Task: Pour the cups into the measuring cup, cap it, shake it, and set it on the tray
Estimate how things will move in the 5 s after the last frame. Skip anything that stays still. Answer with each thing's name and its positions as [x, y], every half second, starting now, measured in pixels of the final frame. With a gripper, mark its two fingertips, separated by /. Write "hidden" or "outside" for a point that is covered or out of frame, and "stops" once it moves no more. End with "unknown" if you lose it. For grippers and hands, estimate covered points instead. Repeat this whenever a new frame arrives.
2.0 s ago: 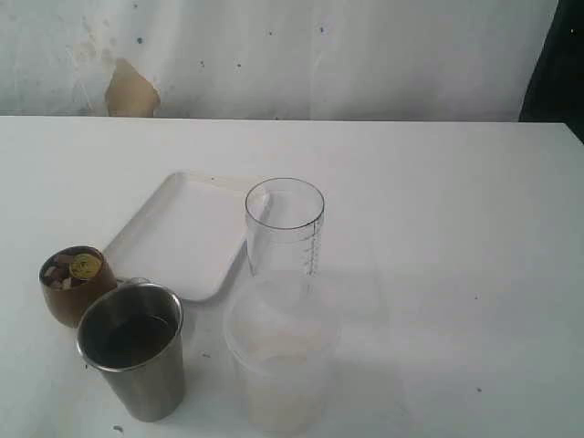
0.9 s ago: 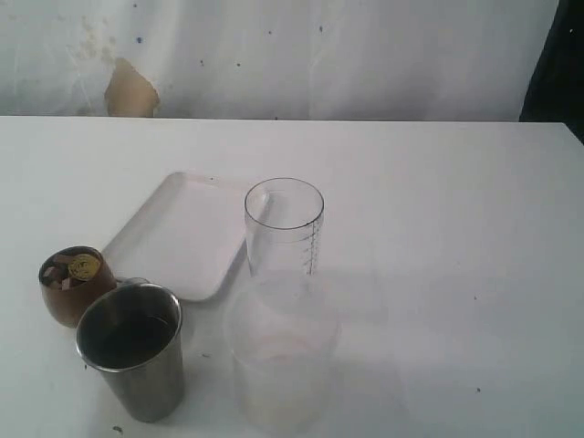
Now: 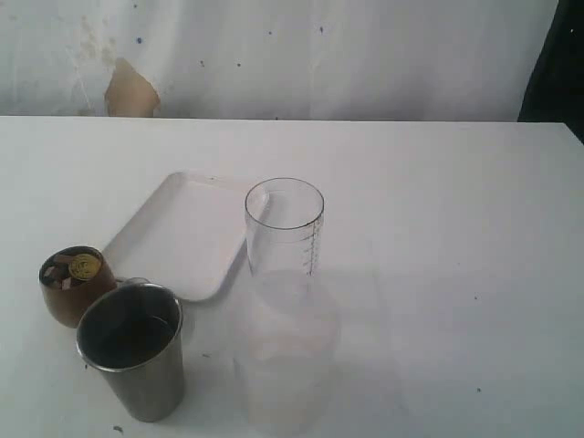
wooden cup: [78, 287] [78, 287] [78, 287] [78, 287] [78, 287] [78, 287] [75, 279] [76, 265] [85, 222] [99, 160] [128, 137]
brown cubes and gold coin: [72, 270] [72, 270] [72, 270] [72, 270] [72, 270] [72, 270] [69, 264] [67, 249] [77, 206] [95, 144] [140, 153]
robot's left gripper: outside [21, 199]/[22, 199] [18, 245]/[33, 259] [9, 259]/[61, 300] [29, 261]/[79, 292] [59, 269]/[109, 303] [68, 264]/[119, 286] [83, 271]/[118, 295] [60, 182]/[101, 201] [69, 142]/[127, 165] [116, 125]/[183, 160]

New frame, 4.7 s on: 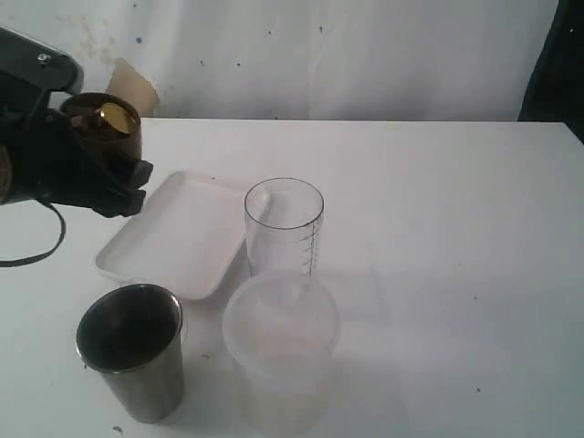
wooden cup: [104, 135] [144, 139] [184, 142] [224, 146] [233, 149] [242, 152] [244, 146] [242, 136] [248, 139] [235, 131] [160, 92]
brown cubes and gold coin: [102, 120] [165, 176] [228, 232] [291, 288] [290, 287] [289, 285] hidden hidden hidden hidden [287, 276]
robot's left gripper: [87, 141]/[150, 173] [122, 135]/[185, 177] [159, 135]/[211, 186] [191, 124]/[218, 192] [203, 124]/[217, 192] [218, 110]/[220, 180] [237, 111]/[220, 177] [252, 92]/[220, 153] [272, 113]/[226, 163] [249, 79]/[235, 147] [115, 83]/[171, 134]

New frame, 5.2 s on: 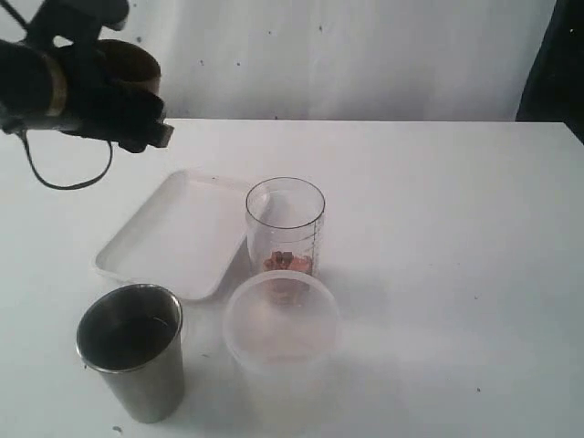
wooden cup: [125, 79] [63, 134] [56, 156] [65, 180] [73, 203] [71, 205] stops
robot's left gripper: [95, 95]/[159, 124] [57, 149]/[113, 152] [51, 173]/[106, 176] [59, 206]/[111, 206] [59, 211]/[112, 210] [43, 182]/[108, 179] [39, 154]/[40, 154] outside outside outside outside

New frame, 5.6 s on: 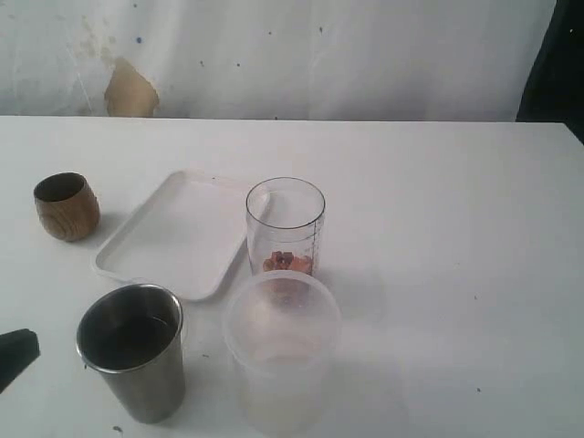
steel cup: [133, 351] [135, 350] [137, 349] [142, 323] [152, 260] [163, 197] [174, 168] [185, 165] [196, 166] [202, 165] [205, 159]
robot's left gripper: [38, 346]/[38, 346] [78, 339]/[150, 396] [109, 335]/[178, 391] [120, 317]/[190, 365] [119, 318]/[173, 350] [137, 220]/[197, 247] [140, 131]/[203, 166] [152, 134]/[202, 182] [179, 133]/[226, 187] [178, 132]/[222, 188] [195, 119]/[235, 180]

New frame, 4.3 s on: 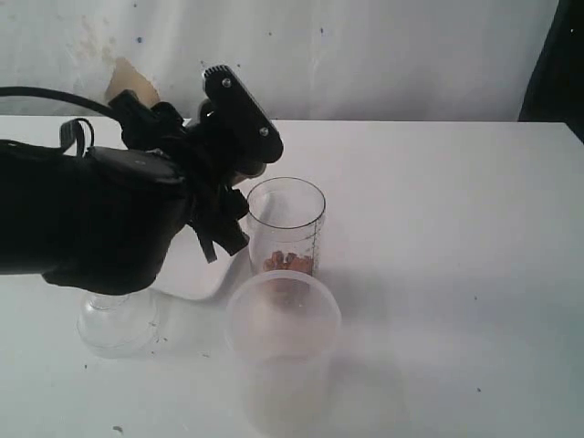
steel cup: [201, 167] [205, 162] [205, 155] [204, 148] [207, 141] [212, 135] [208, 142] [210, 145] [200, 117] [105, 150] [22, 195]
robot's left gripper: [180, 134]/[224, 190] [185, 124]/[227, 183] [188, 113]/[229, 174] [184, 101]/[224, 164] [190, 92]/[227, 157] [196, 81]/[232, 148] [200, 89]/[228, 157] [183, 107]/[228, 166] [166, 96]/[230, 133] [74, 146]/[138, 158] [0, 192]/[65, 194]

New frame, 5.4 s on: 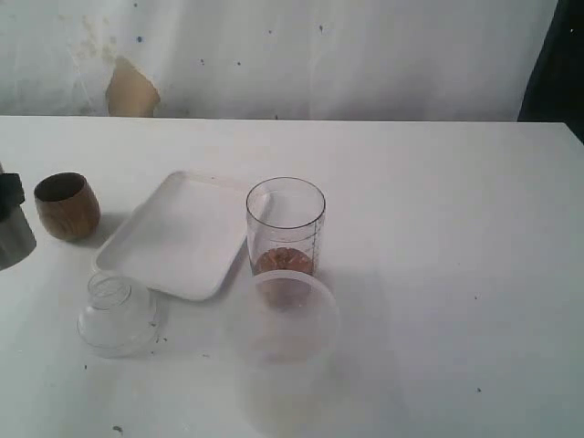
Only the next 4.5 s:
steel cup: [2, 217] hidden [31, 237] [36, 252] [31, 256] stops
robot's left gripper: outside/[24, 189] outside/[24, 166] [20, 242]/[79, 248] [21, 249]/[79, 256] outside/[71, 272] outside/[42, 251] outside/[4, 188] [32, 265]/[43, 272] [73, 261]/[131, 300] [102, 263]/[160, 295]

